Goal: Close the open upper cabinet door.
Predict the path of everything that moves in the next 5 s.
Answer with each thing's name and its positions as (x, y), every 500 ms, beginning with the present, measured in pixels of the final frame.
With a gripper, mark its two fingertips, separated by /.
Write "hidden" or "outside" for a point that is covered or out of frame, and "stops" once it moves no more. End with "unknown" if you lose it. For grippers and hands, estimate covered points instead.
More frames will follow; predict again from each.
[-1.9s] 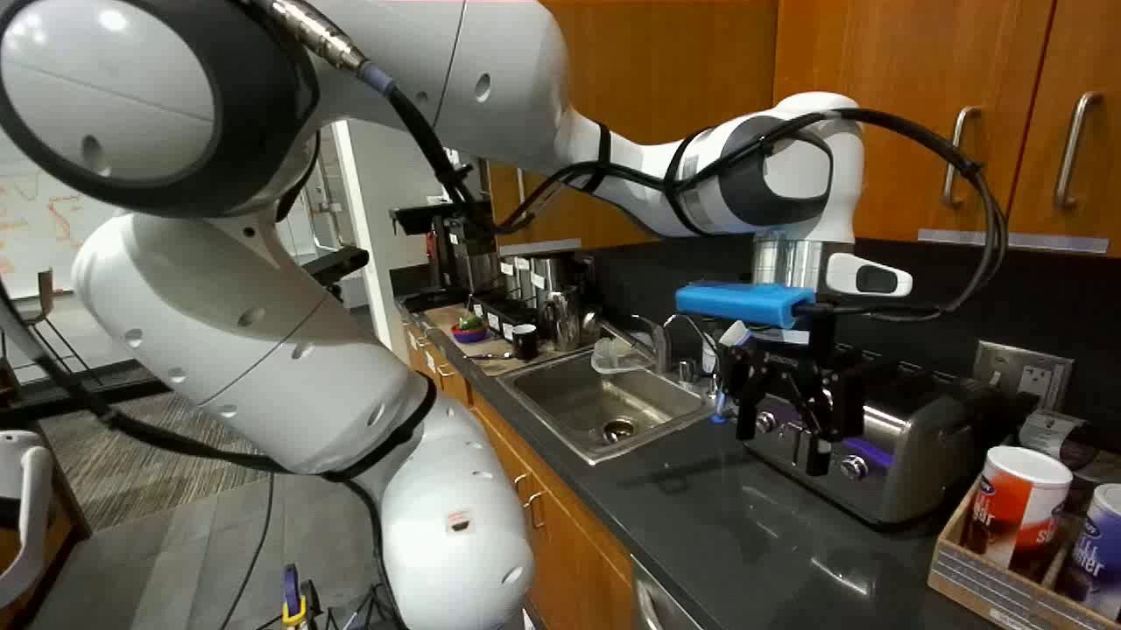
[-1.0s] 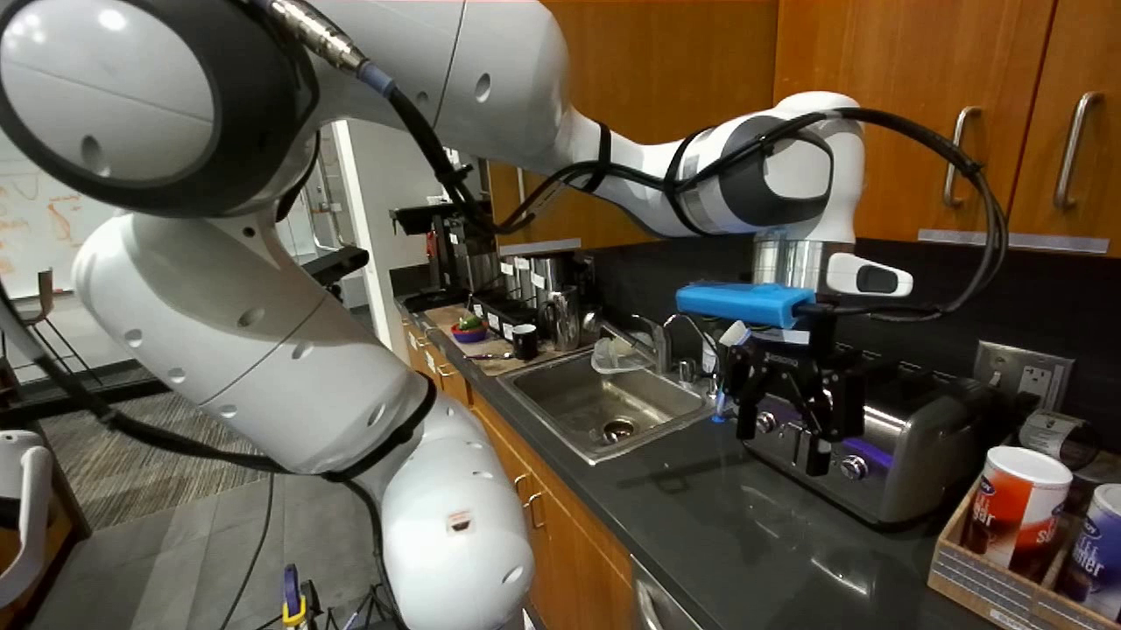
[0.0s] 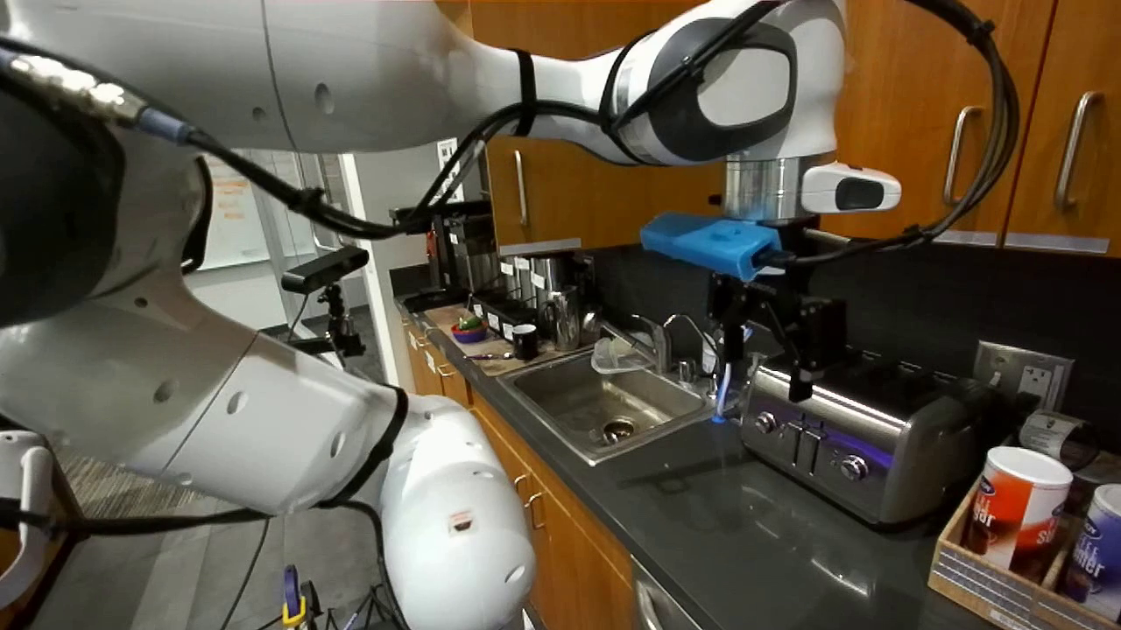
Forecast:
black two-finger gripper: (730, 362)/(799, 399) (666, 366)/(738, 414) (627, 321)/(700, 377) (589, 273)/(665, 337) (574, 259)/(648, 316) (560, 247)/(634, 296) (548, 235)/(621, 279) (538, 223)/(611, 265) (528, 211)/(600, 251) (516, 208)/(588, 244) (503, 211)/(574, 244)

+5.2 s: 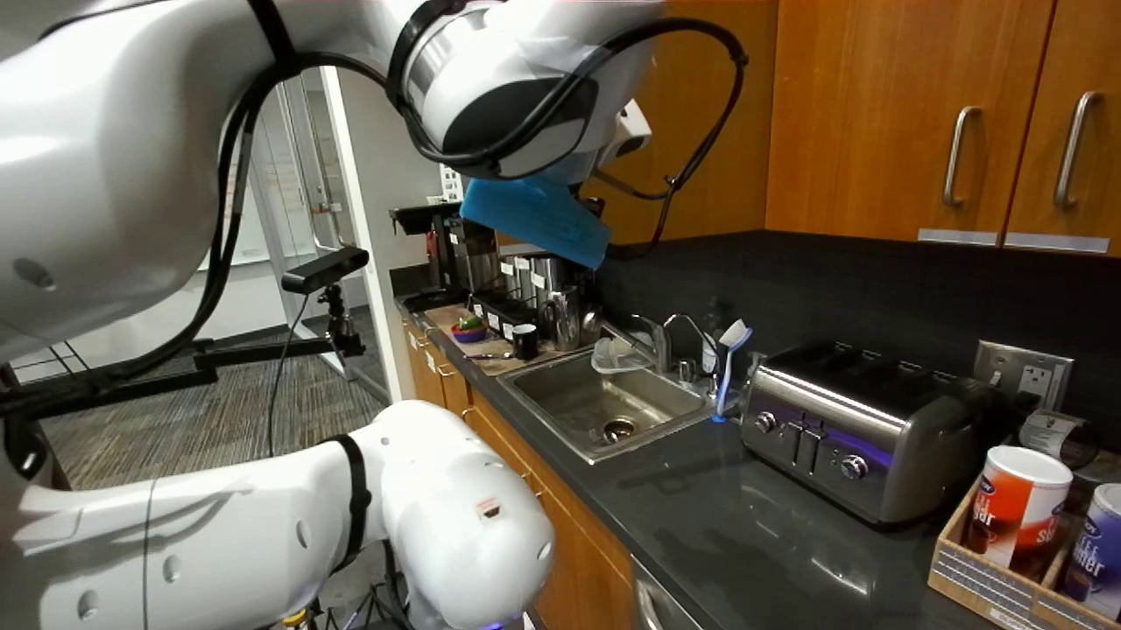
black two-finger gripper: (497, 212)/(569, 243) (493, 213)/(565, 240) (489, 214)/(561, 237) (486, 214)/(557, 233) (488, 210)/(559, 226) (490, 205)/(560, 219) (487, 213)/(555, 226) (482, 231)/(549, 239) (493, 229)/(561, 238) (542, 208)/(611, 219) (546, 195)/(614, 211)

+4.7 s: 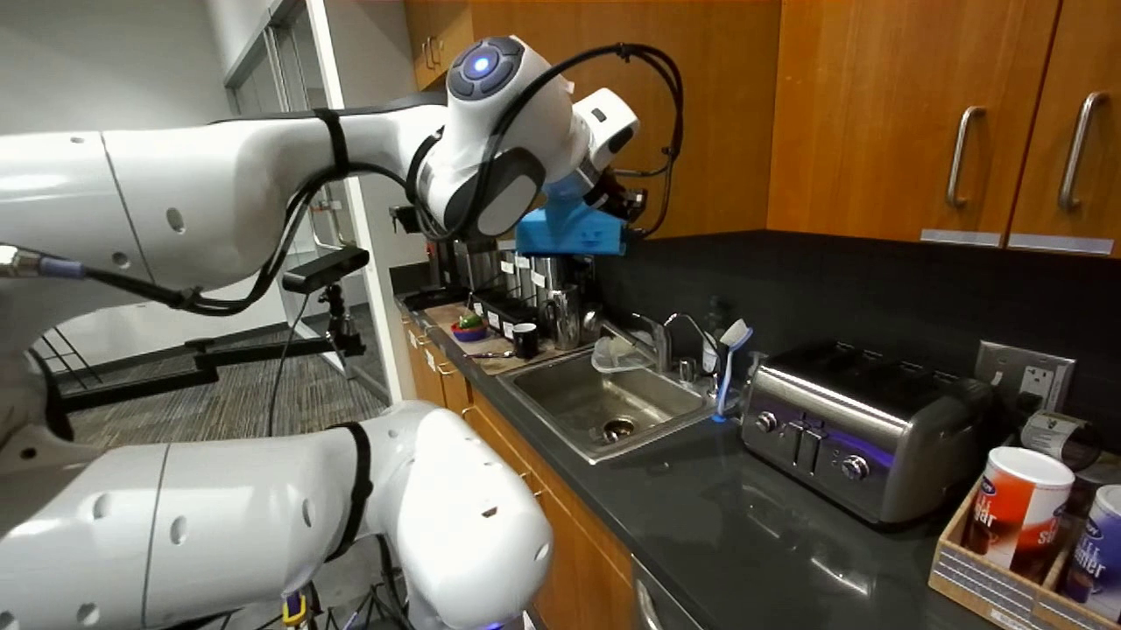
black two-finger gripper: (562, 200)/(632, 212) (538, 193)/(604, 210) (520, 191)/(582, 212) (504, 199)/(560, 217) (511, 195)/(564, 207) (519, 191)/(569, 198) (523, 191)/(573, 199) (523, 189)/(572, 198) (518, 188)/(568, 197) (517, 190)/(566, 198) (530, 177)/(578, 184)

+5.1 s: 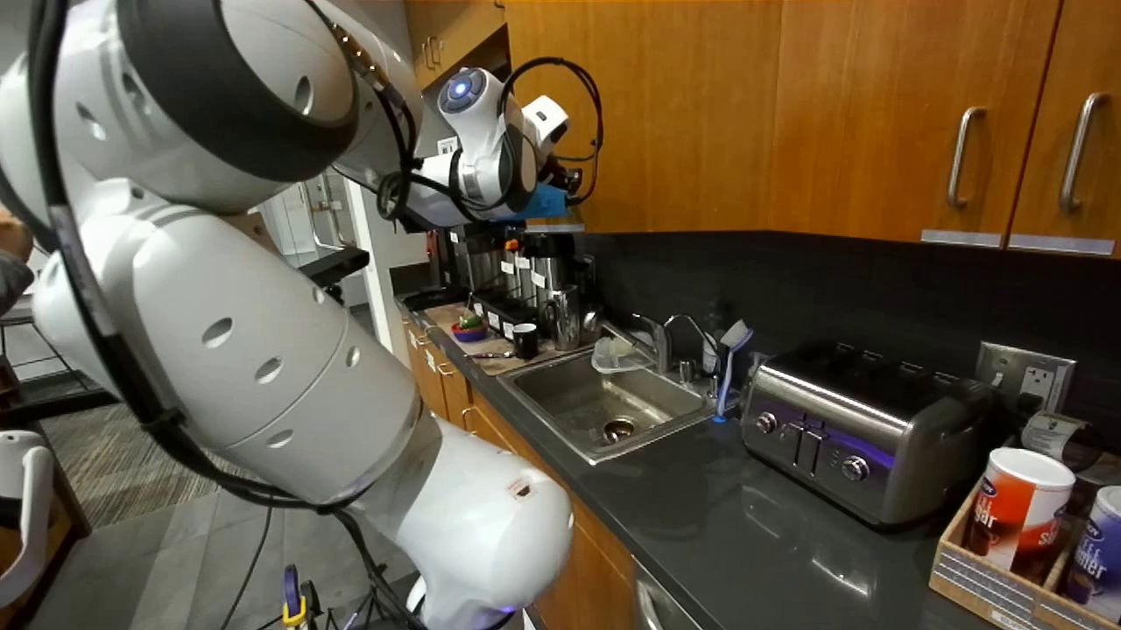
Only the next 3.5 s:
wooden cabinet door with metal handle: (646, 114) (658, 112) (676, 110) (689, 108) stops
black two-finger gripper: (532, 175)/(580, 182) (562, 155)/(609, 159) (577, 152)/(623, 155) (590, 149)/(634, 152) (596, 148)/(640, 152) (620, 157)/(664, 164) (646, 192)/(694, 197) (662, 222)/(713, 224)

